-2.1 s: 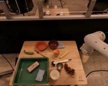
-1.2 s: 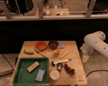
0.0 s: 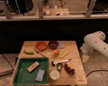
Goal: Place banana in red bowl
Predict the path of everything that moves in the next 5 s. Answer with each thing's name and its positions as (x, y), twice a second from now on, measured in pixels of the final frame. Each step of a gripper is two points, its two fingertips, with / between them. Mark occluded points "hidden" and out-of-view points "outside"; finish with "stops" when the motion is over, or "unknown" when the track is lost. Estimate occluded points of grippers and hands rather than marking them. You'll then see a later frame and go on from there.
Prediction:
robot's right gripper: (83, 61)/(80, 50) (83, 61)/(80, 50) (83, 61)/(80, 50) (83, 61)/(80, 50) (83, 61)/(80, 50) (83, 61)/(80, 50) (83, 61)/(80, 50) (83, 61)/(80, 50) (83, 61)/(80, 50) (80, 61)/(77, 49) (78, 60)/(76, 49)

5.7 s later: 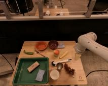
robot's right gripper: (75, 59)/(73, 48) (73, 58)/(71, 47) (70, 58)/(68, 47) (68, 58)/(66, 47) (66, 58)/(64, 47) (66, 58)/(64, 48) (65, 58)/(63, 49) (65, 58)/(63, 49) (65, 59)/(63, 49) (65, 59)/(63, 50) (65, 57)/(62, 48)

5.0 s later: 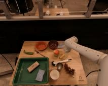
robot's right gripper: (65, 57)/(62, 48) (66, 58)/(62, 50) (65, 58)/(62, 51) (66, 58)/(63, 51) (66, 55)/(64, 50) (66, 55)/(64, 51) (64, 54)/(63, 51) (65, 56)/(61, 47) (66, 58)/(63, 48) (66, 57)/(63, 48) (66, 57)/(62, 48)

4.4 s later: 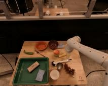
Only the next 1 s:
robot's right gripper: (66, 57)/(63, 48) (66, 57)/(62, 48) (64, 56)/(62, 51)

